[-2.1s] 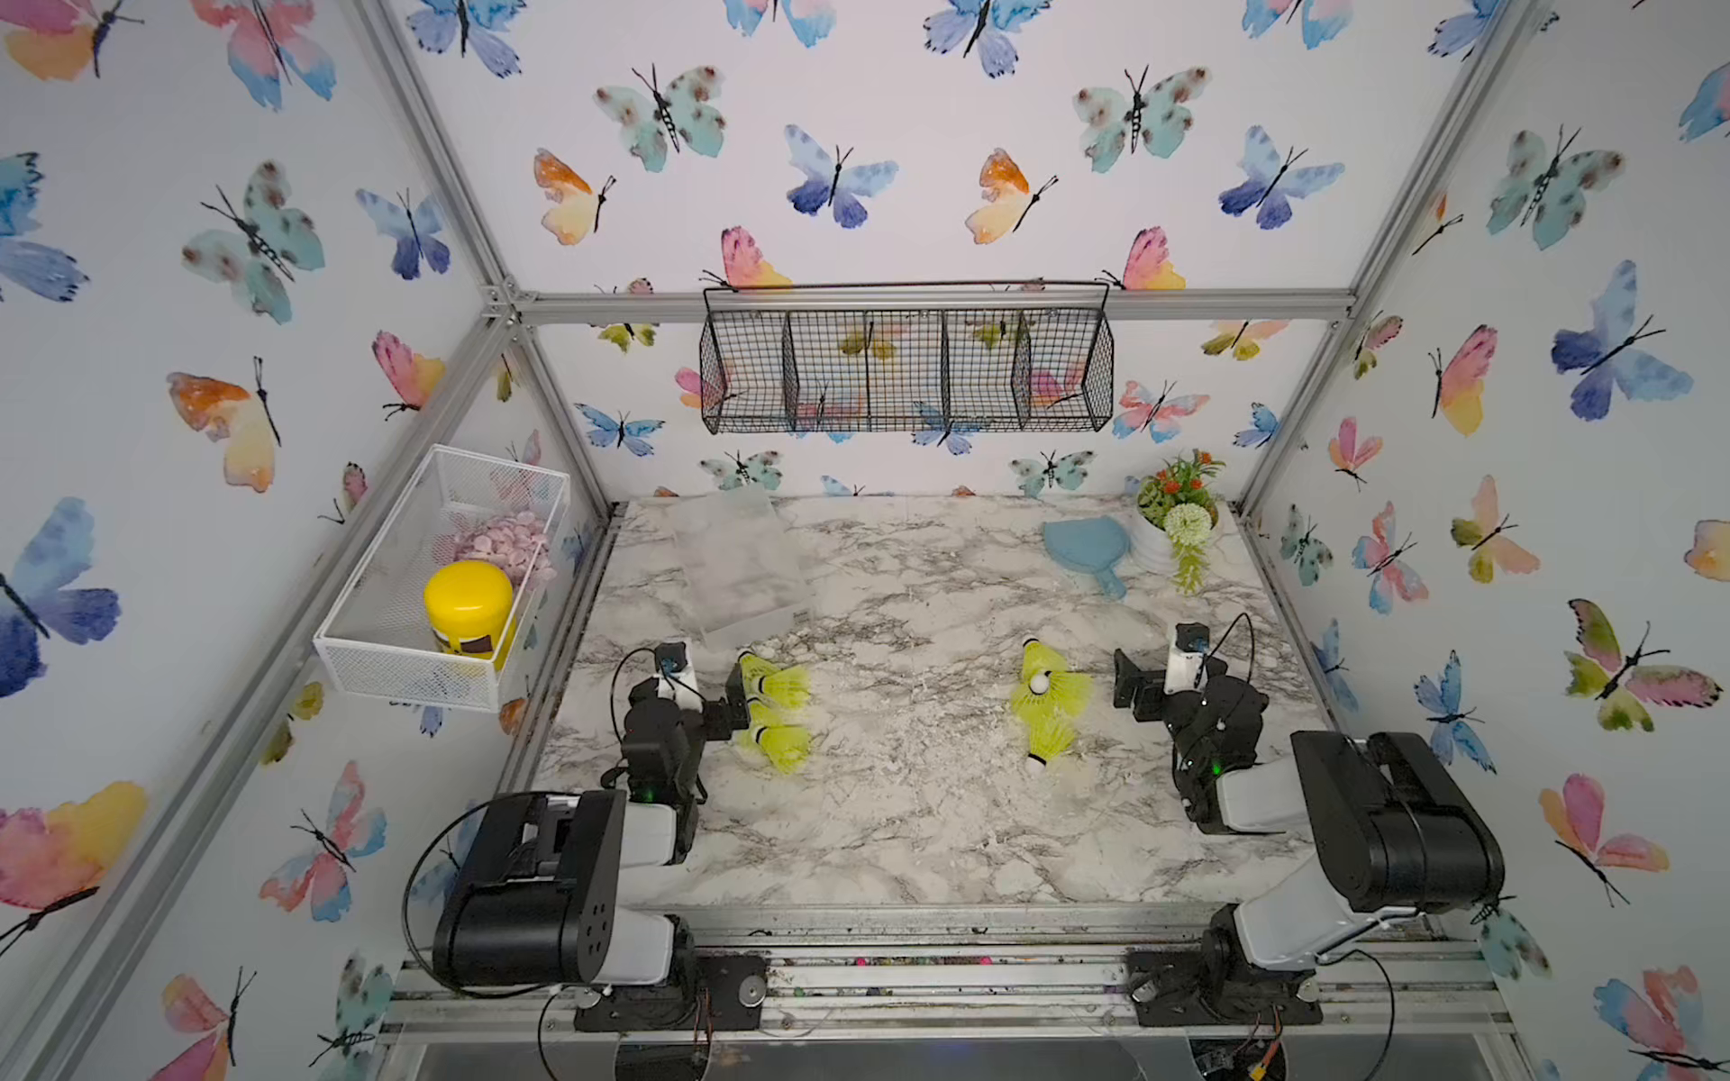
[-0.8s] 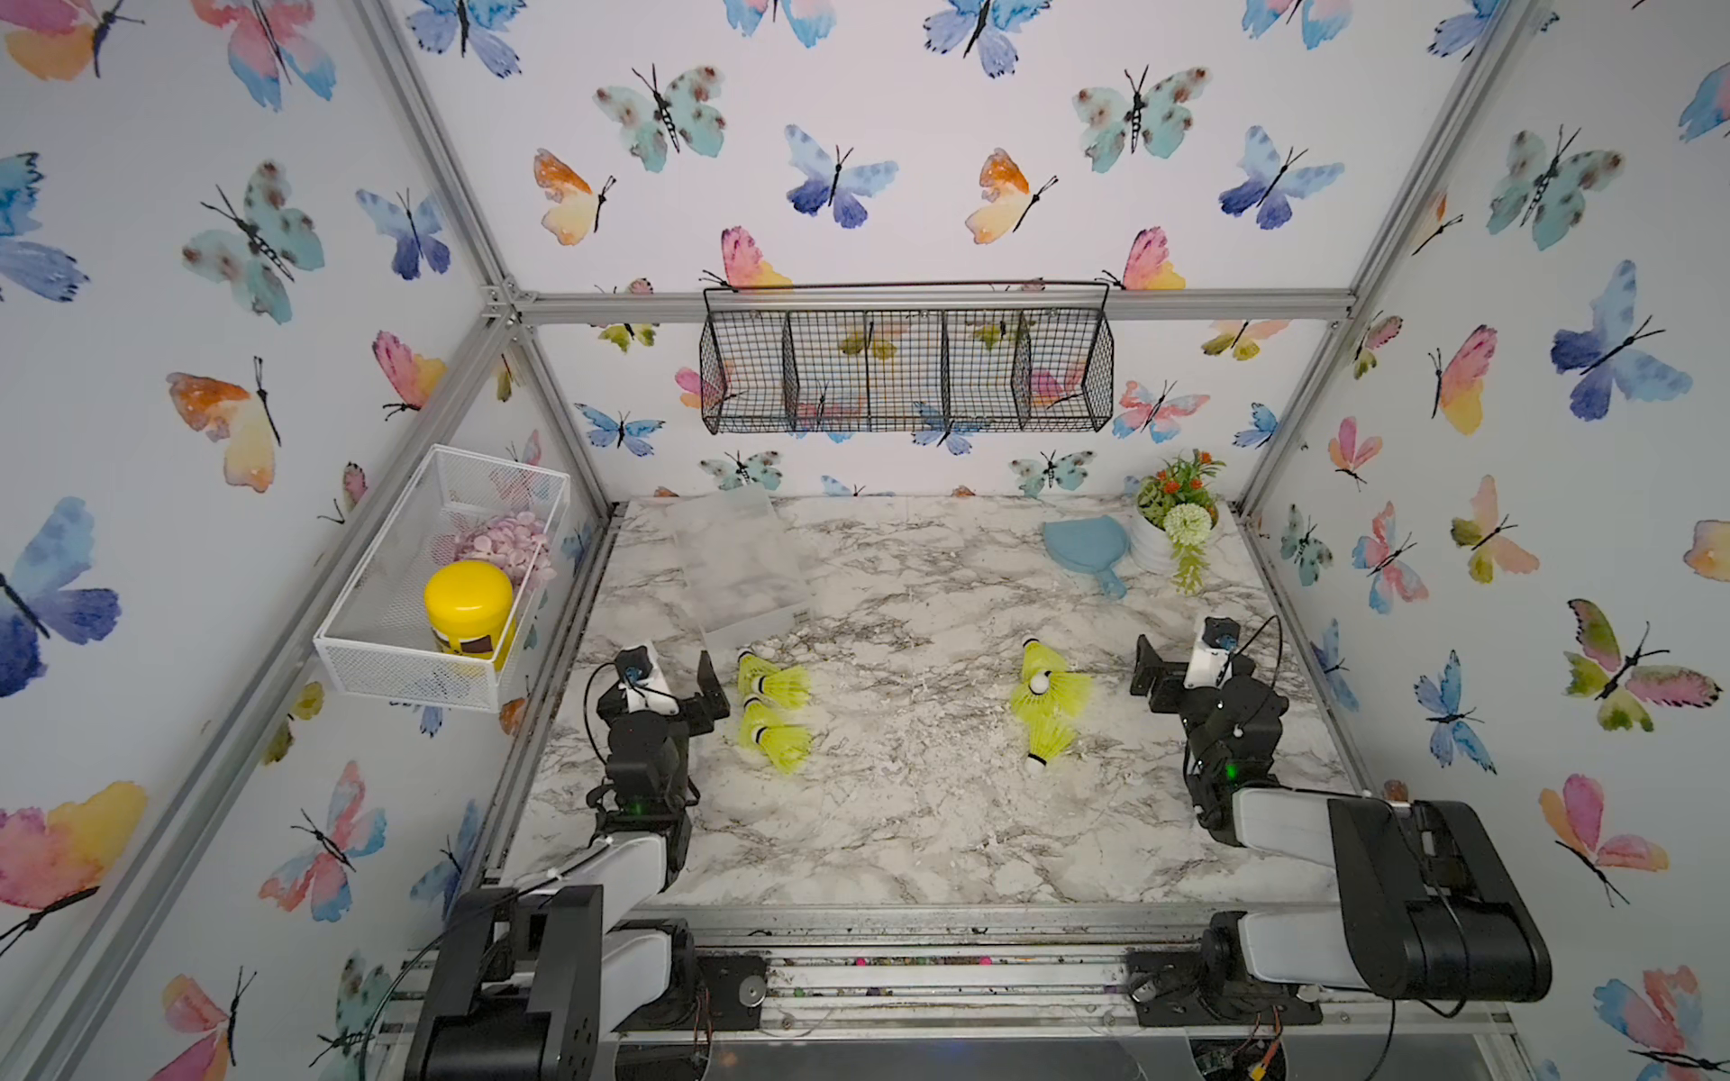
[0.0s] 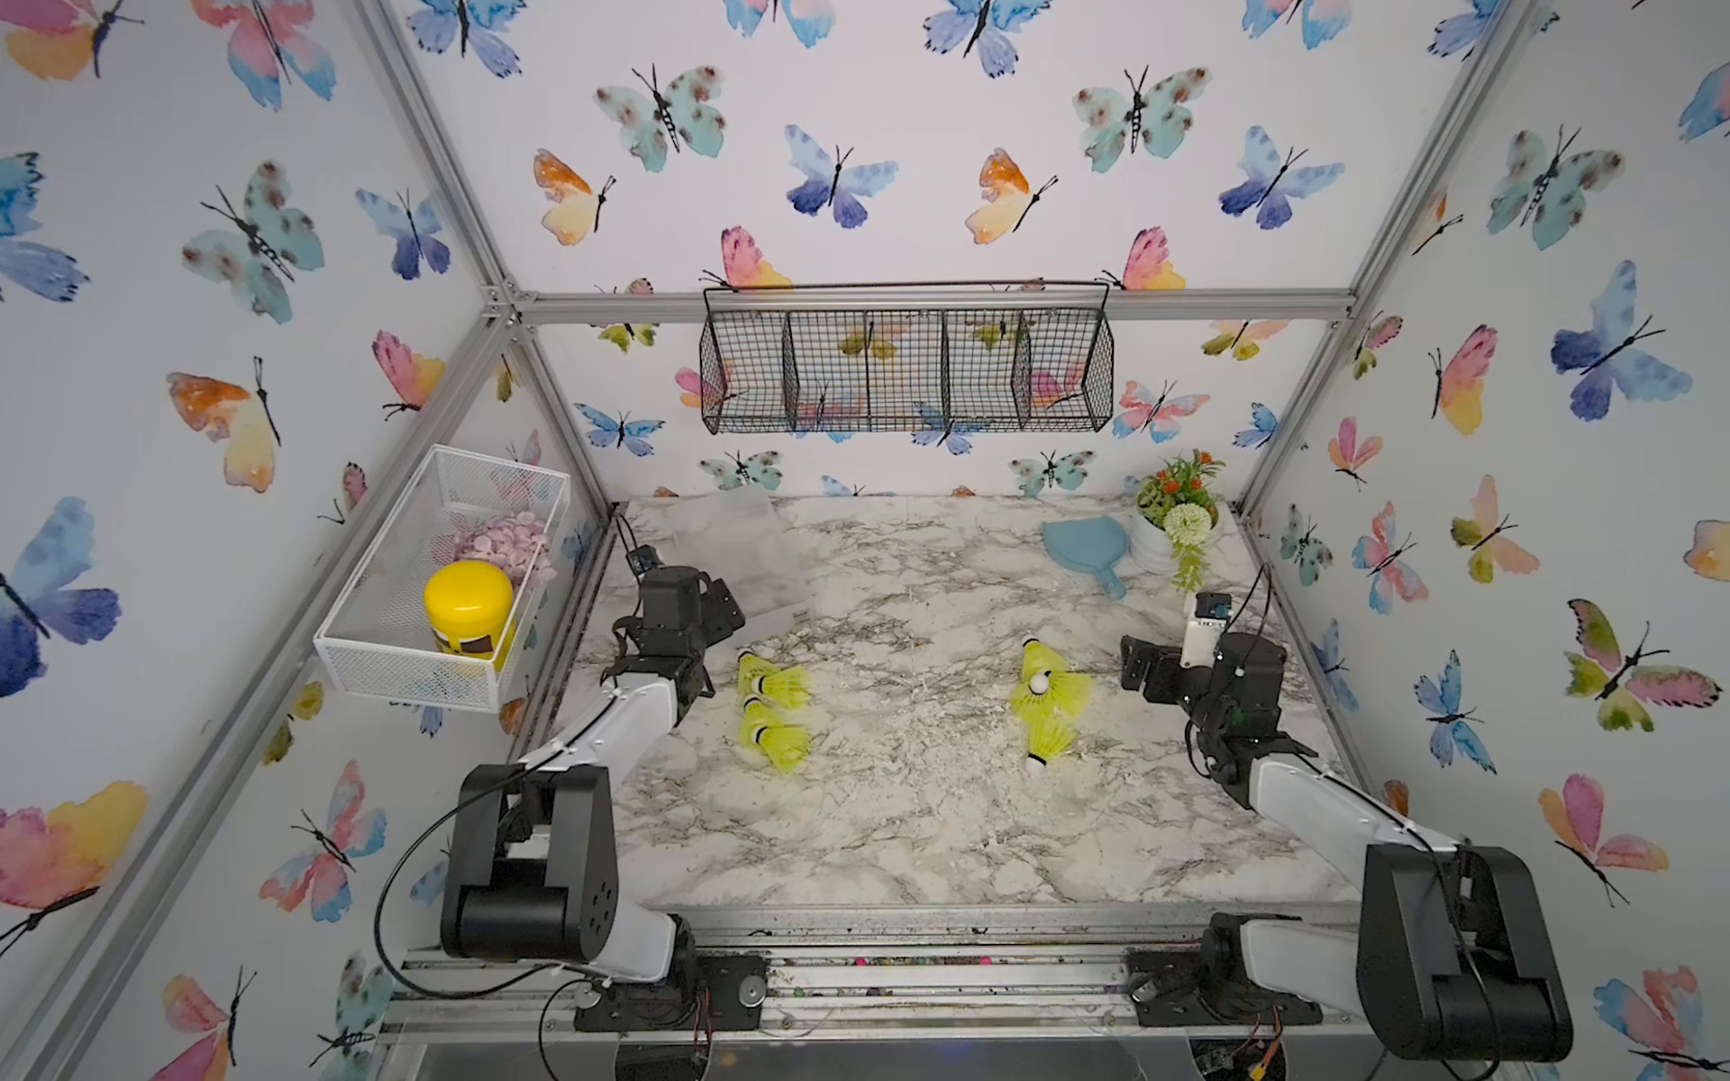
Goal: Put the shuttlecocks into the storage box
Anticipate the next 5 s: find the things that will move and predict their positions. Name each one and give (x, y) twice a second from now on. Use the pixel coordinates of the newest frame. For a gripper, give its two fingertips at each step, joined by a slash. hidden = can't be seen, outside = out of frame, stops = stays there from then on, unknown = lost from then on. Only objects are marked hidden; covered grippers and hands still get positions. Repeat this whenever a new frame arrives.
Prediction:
clear plastic storage box: (738, 568) (738, 568) (738, 568) (748, 568) (762, 567) (805, 567) (870, 576) (916, 638) (923, 685) stops
left gripper: (722, 578)/(741, 613) (722, 585)/(736, 613) (715, 582)/(731, 609) (726, 592)/(734, 605) (737, 591)/(745, 604) (777, 587)/(784, 601) (835, 589)/(838, 605) (868, 657)/(868, 673) (868, 715)/(868, 731) (860, 706)/(862, 738) (846, 681)/(849, 720)
right gripper: (1124, 638)/(1119, 686) (1118, 642)/(1117, 689) (1116, 643)/(1116, 689) (1116, 643)/(1116, 689) (1116, 643)/(1116, 689) (1116, 643)/(1116, 689) (1114, 643)/(1114, 689) (1111, 643)/(1114, 689) (1102, 657)/(1109, 703) (1100, 677)/(1112, 723) (1096, 710)/(1113, 753)

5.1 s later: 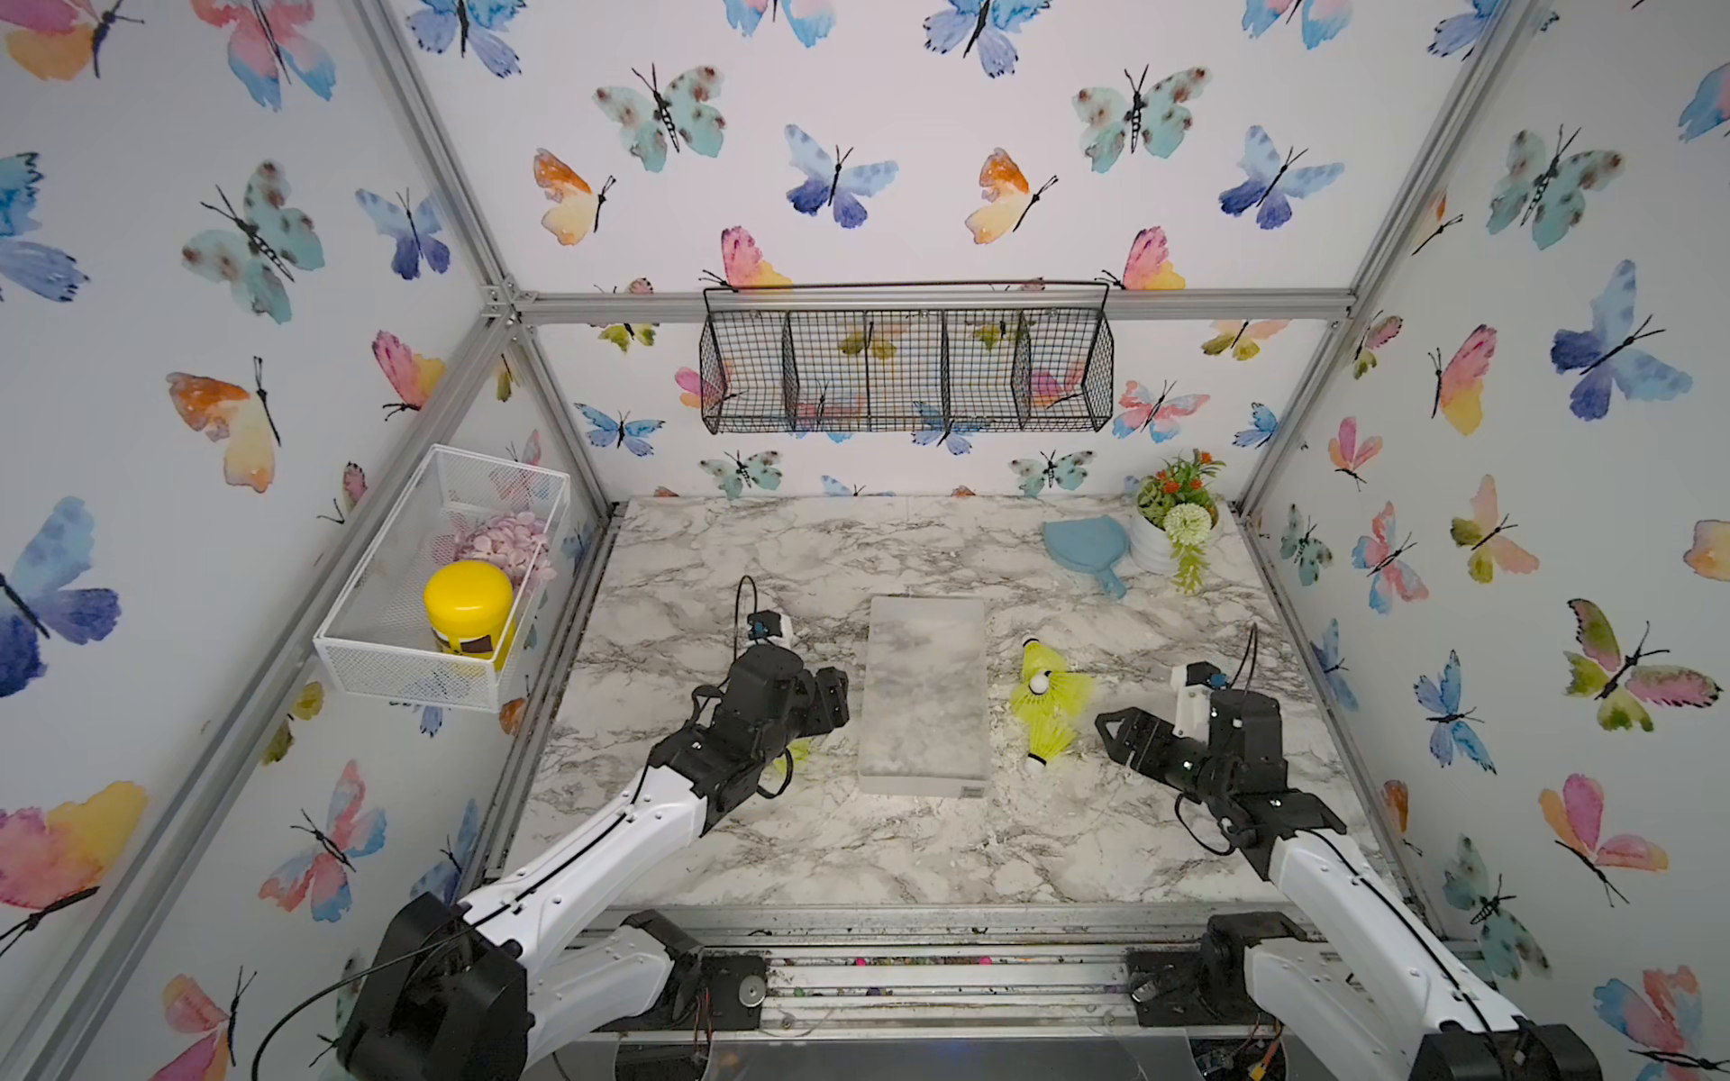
yellow shuttlecock: (1046, 738) (1046, 738) (1046, 738) hidden hidden (1022, 705) (981, 685) (956, 683) (950, 688) (947, 686) (939, 672)
left gripper: (843, 676)/(846, 716) (837, 685)/(840, 729) (836, 689)/(838, 735) (842, 689)/(840, 735) (860, 686)/(850, 732) (878, 684)/(860, 730) (932, 676)/(893, 715) (949, 682)/(900, 712) (950, 684)/(909, 705) (947, 677)/(922, 692) (941, 658)/(922, 677)
right gripper: (1095, 716)/(1114, 759) (1031, 757)/(1046, 796) (1019, 755)/(1022, 789) (1024, 749)/(1022, 779) (1020, 737)/(1026, 757) (1016, 724)/(1030, 735) (977, 708)/(998, 705) (956, 709)/(977, 698) (949, 716)/(974, 699) (953, 715)/(982, 699) (987, 697)/(1010, 711)

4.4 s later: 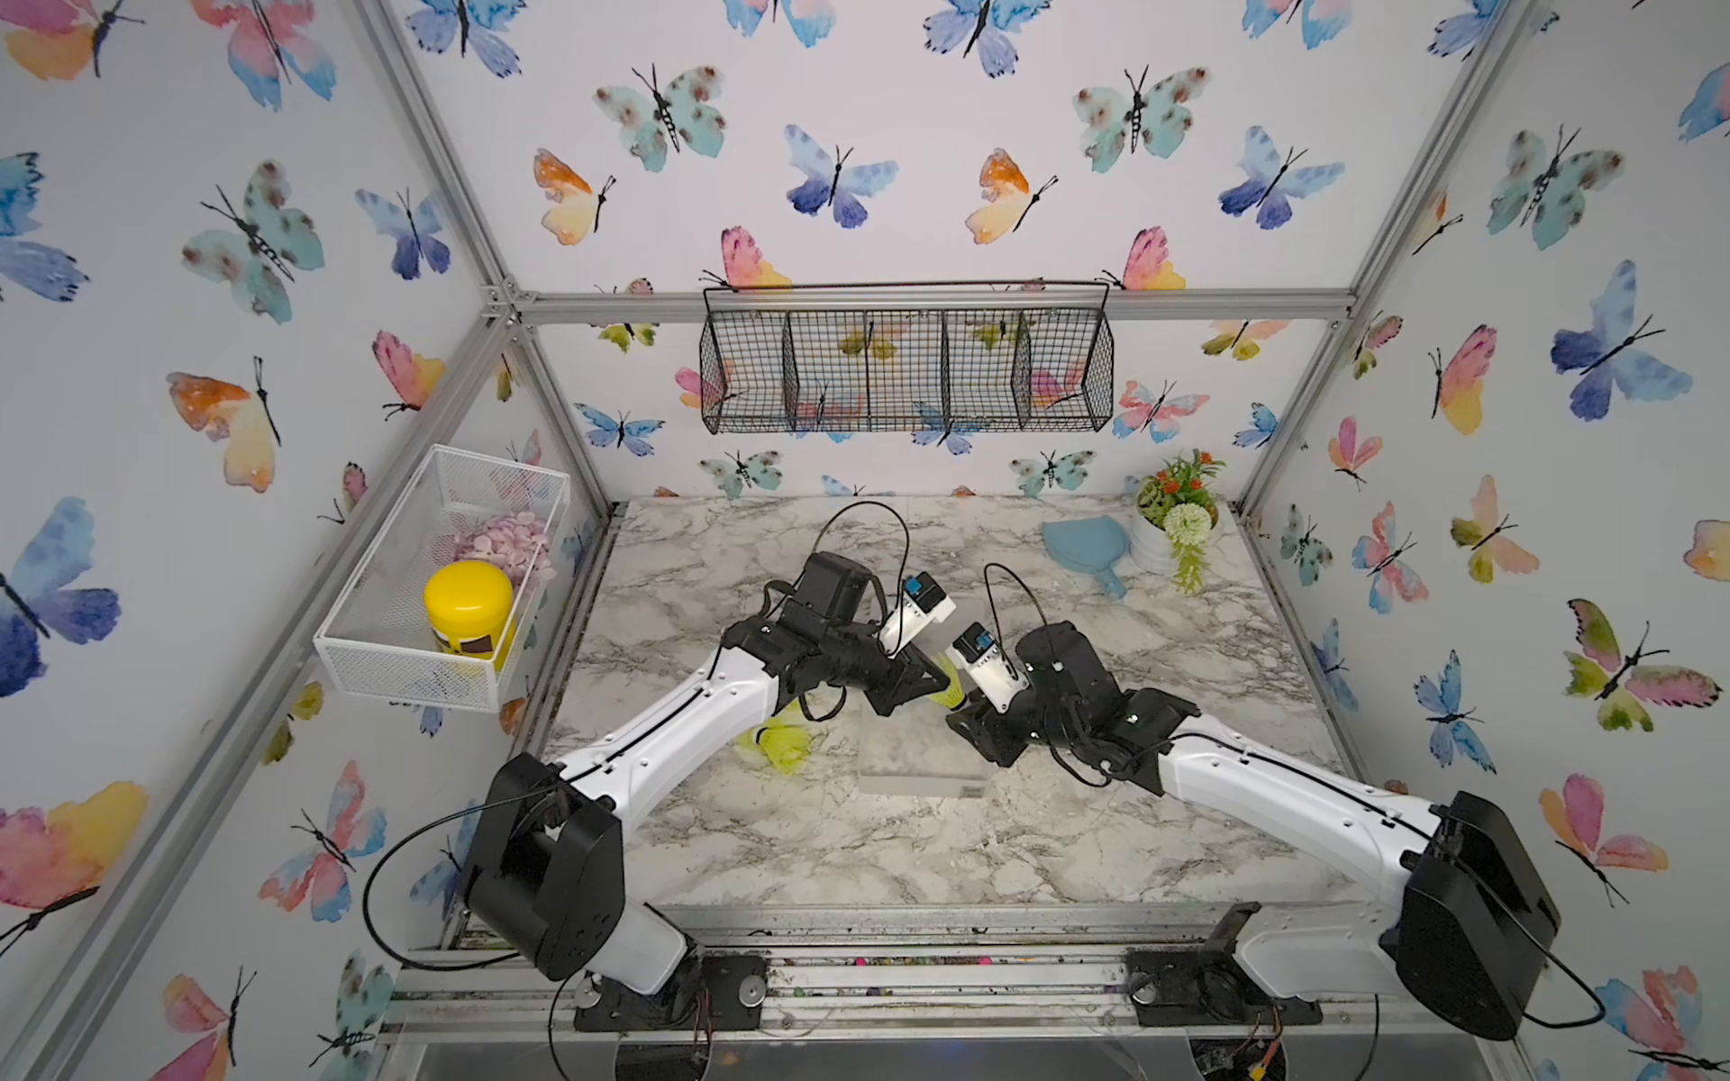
yellow shuttlecock: (949, 689) (941, 675) (933, 660) (936, 651) (945, 645) stops
left gripper: (949, 681)/(922, 695) (942, 662)/(922, 680) (935, 643)/(922, 665) (937, 633)/(926, 656) (946, 629)/(933, 651) (951, 624)/(937, 645) (955, 618)/(941, 642) (954, 606)/(938, 635) (946, 581)/(933, 616) (873, 622)/(860, 665) (862, 639)/(846, 684)
right gripper: (946, 719)/(976, 697) (980, 701)/(1004, 709) (1014, 683)/(1032, 720) stops

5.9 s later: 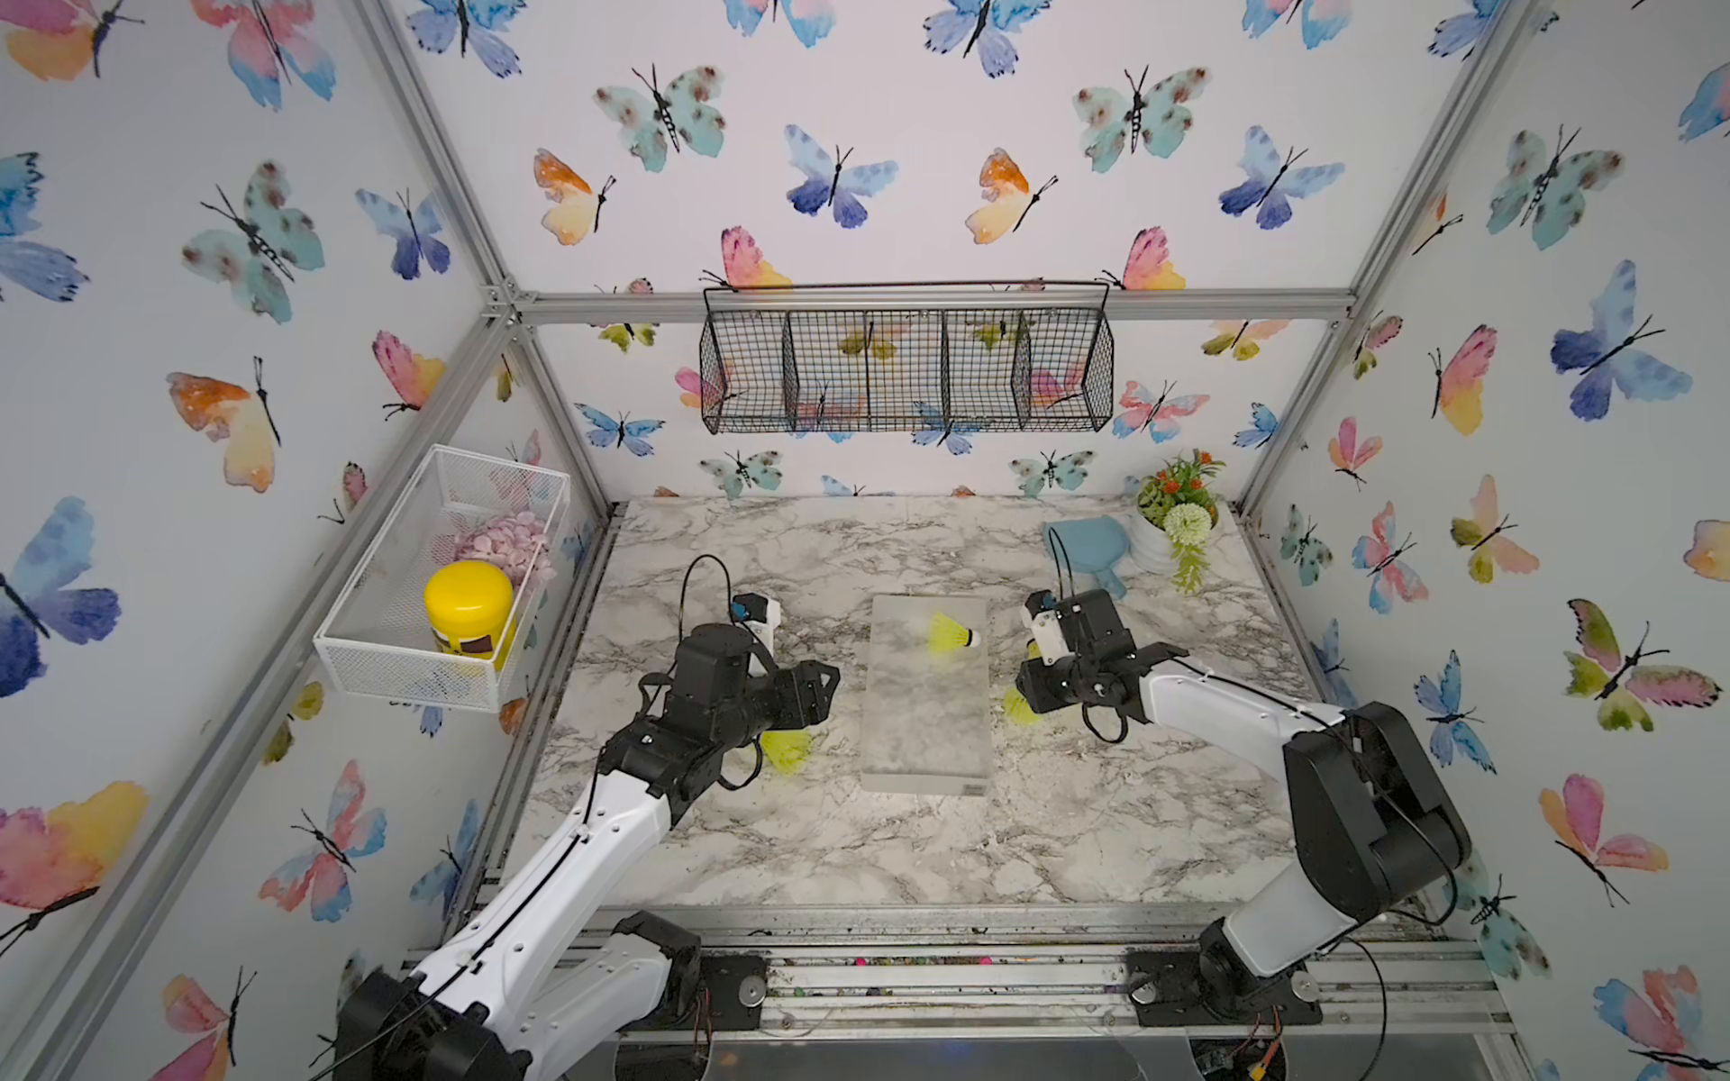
yellow shuttlecock: (1025, 700) (1022, 682) (1011, 655) (976, 642) (959, 637) (954, 635) (943, 629) (925, 619) (909, 613) (900, 623) (900, 632)
left gripper: (841, 670)/(822, 719) (850, 670)/(829, 719) (871, 670)/(843, 717) (919, 677)/(879, 718) (941, 668)/(896, 708) (949, 656)/(908, 690) (941, 643)/(907, 671) (923, 628)/(896, 654) (907, 617)/(887, 642) stops
right gripper: (1019, 676)/(1035, 705) (1019, 662)/(1035, 685) (1015, 638)/(1029, 657) (990, 626)/(1001, 643) (977, 621)/(987, 637) (973, 619)/(984, 635) (985, 624)/(998, 647) (1004, 633)/(1022, 668) (1020, 640)/(1042, 684) stops

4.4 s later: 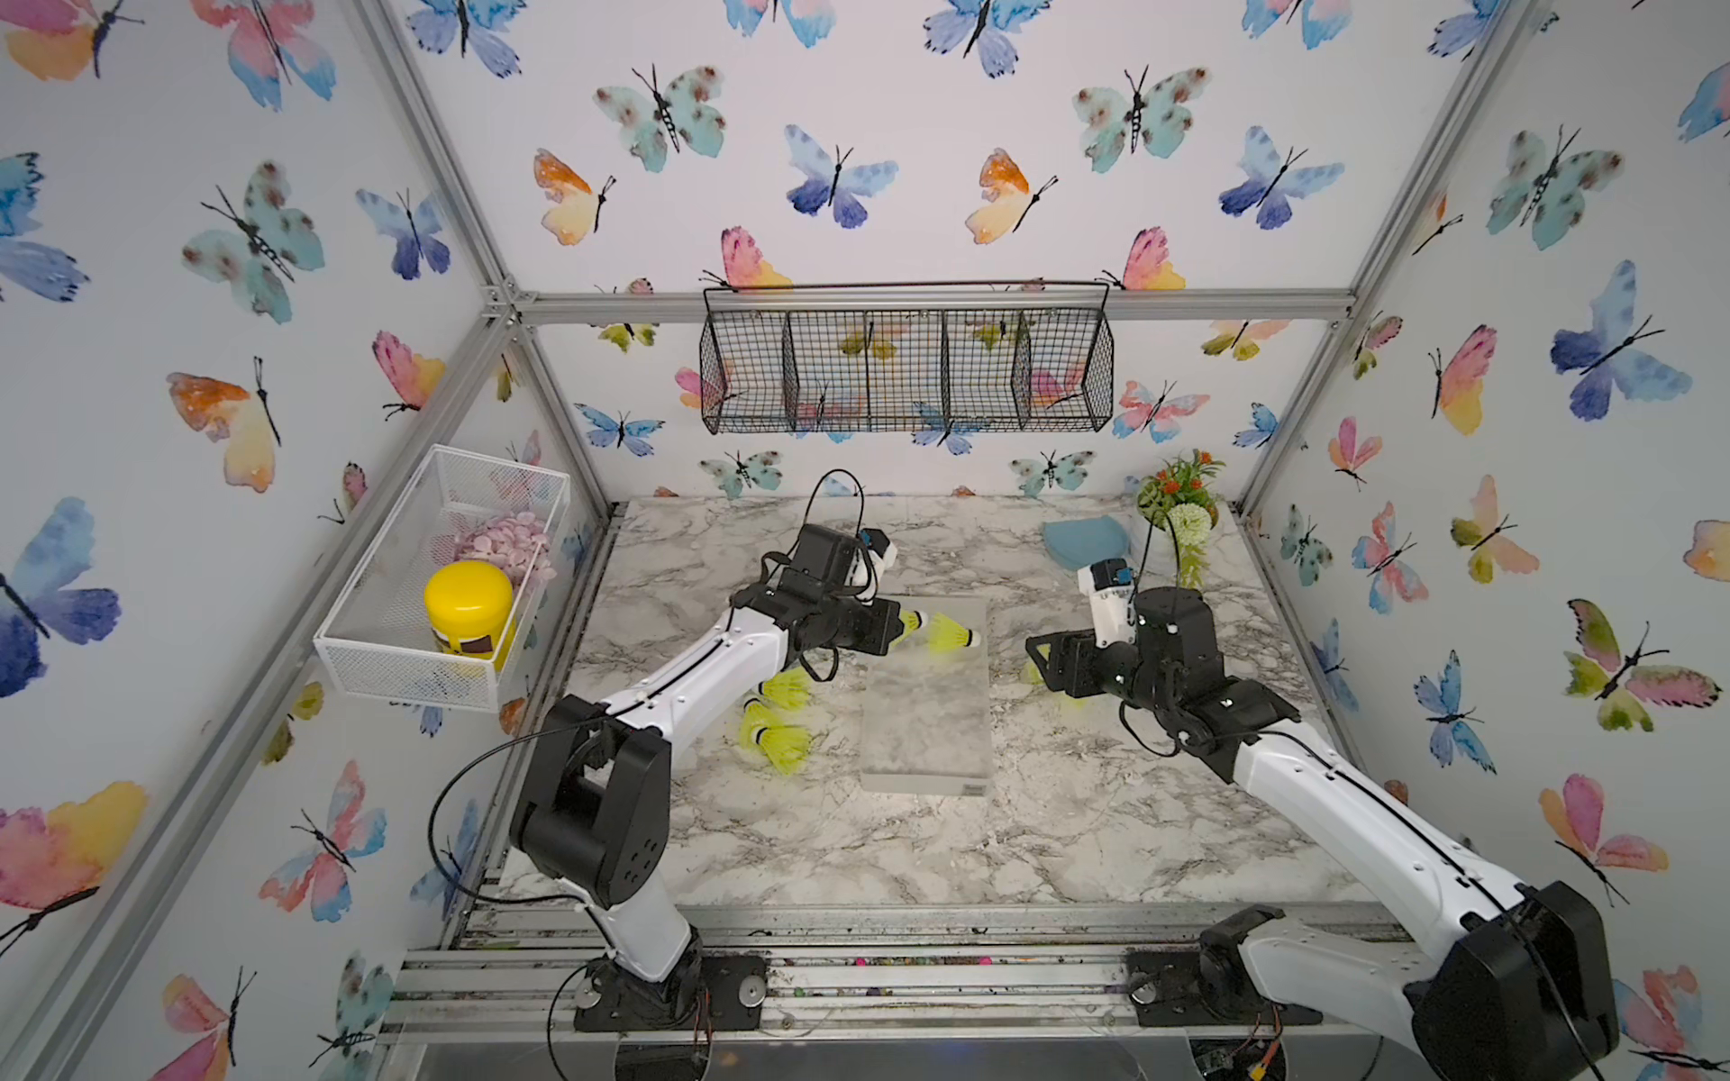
left gripper: (903, 622)/(889, 646) (907, 619)/(894, 648) (913, 619)/(899, 646) (916, 619)/(902, 646) (918, 617)/(904, 644) (920, 615)/(905, 642) (921, 609)/(905, 640) (918, 597)/(904, 636) (909, 577)/(895, 621) (878, 588)/(862, 635) (820, 614)/(804, 666)
right gripper: (1025, 640)/(1049, 686) (1027, 640)/(1051, 686) (1027, 640)/(1051, 686) (1027, 640)/(1051, 686) (1027, 641)/(1051, 687) (1027, 643)/(1051, 688) (1028, 644)/(1052, 690) (1031, 646)/(1054, 695) (1036, 649)/(1051, 697) (1042, 651)/(1054, 696) (1058, 650)/(1067, 690)

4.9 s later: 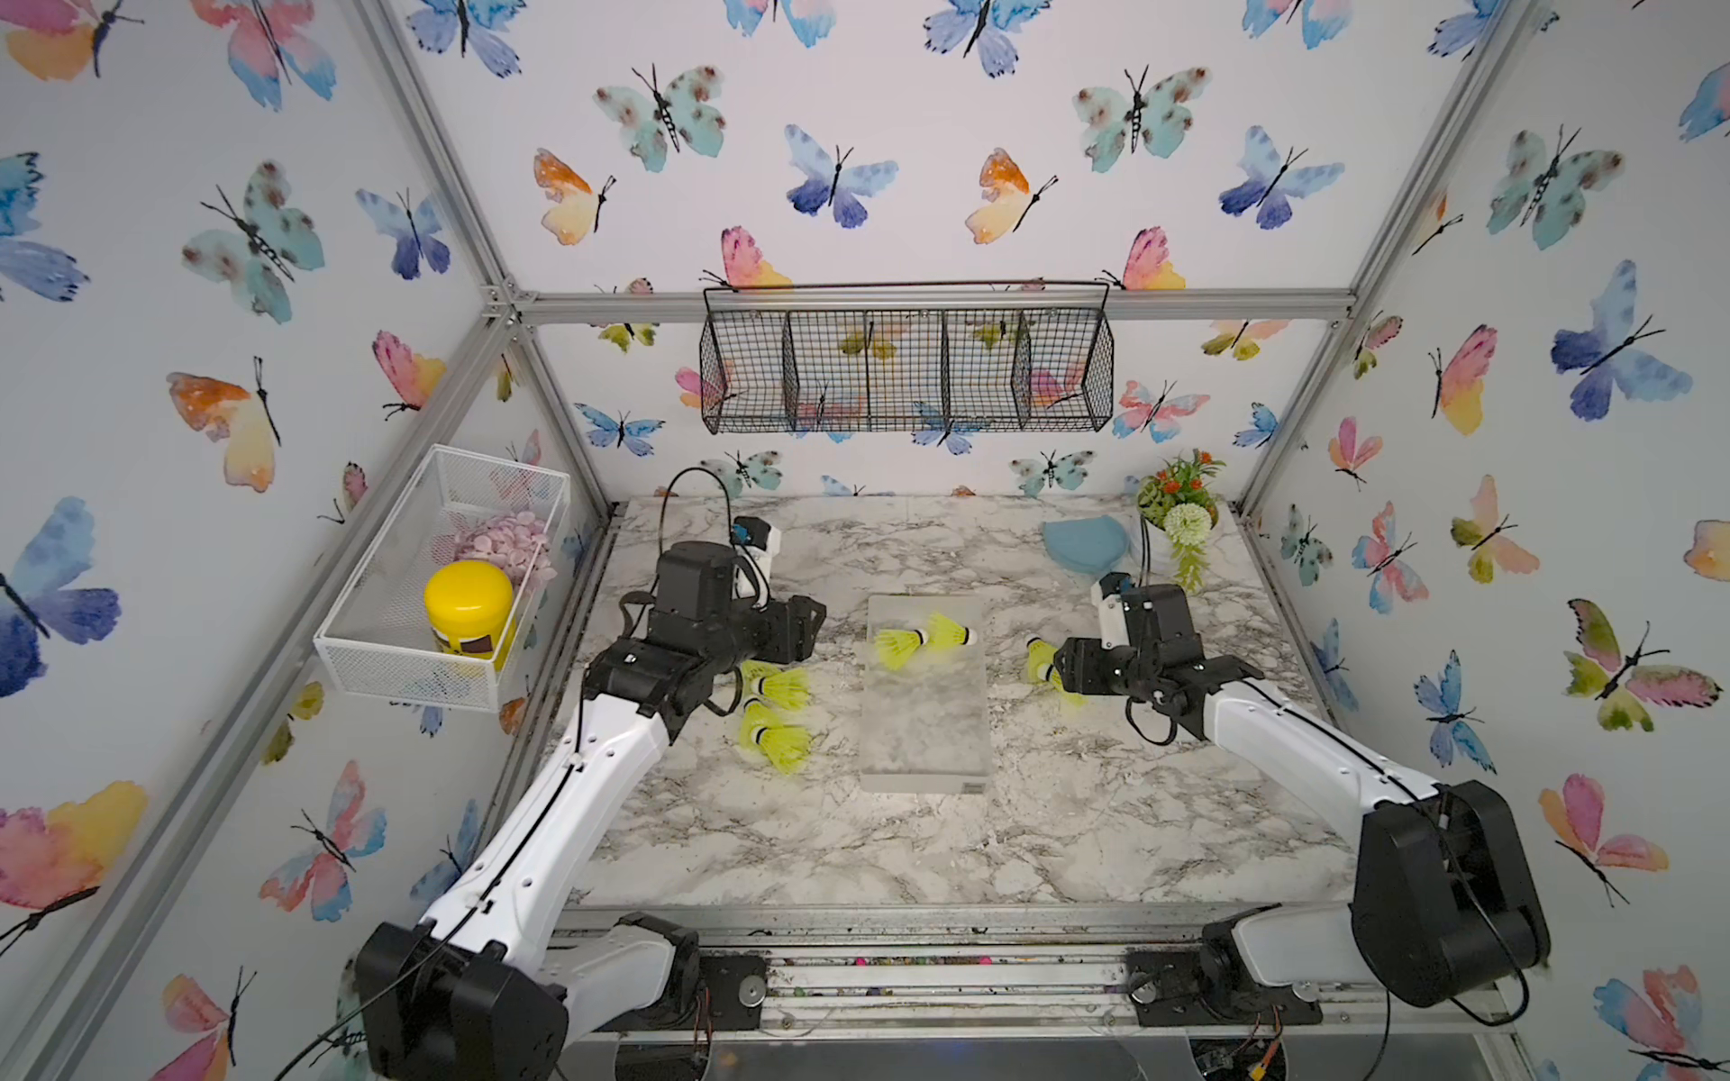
yellow shuttlecock: (1068, 689) (1068, 689) (1068, 689) (1063, 693) (1053, 702) (1040, 701) (1025, 692) stops
left gripper: (825, 605)/(808, 657) (803, 649)/(787, 703) stops
right gripper: (1057, 649)/(1065, 689) (1065, 657)/(1076, 692) (1058, 653)/(1071, 687) (1054, 664)/(1067, 692) (1050, 692)/(1063, 712) (1035, 702)/(1053, 718) (1014, 695)/(1035, 711) (1020, 694)/(1045, 713) (1030, 696)/(1059, 719) (1038, 696)/(1071, 723) (1036, 690)/(1073, 715)

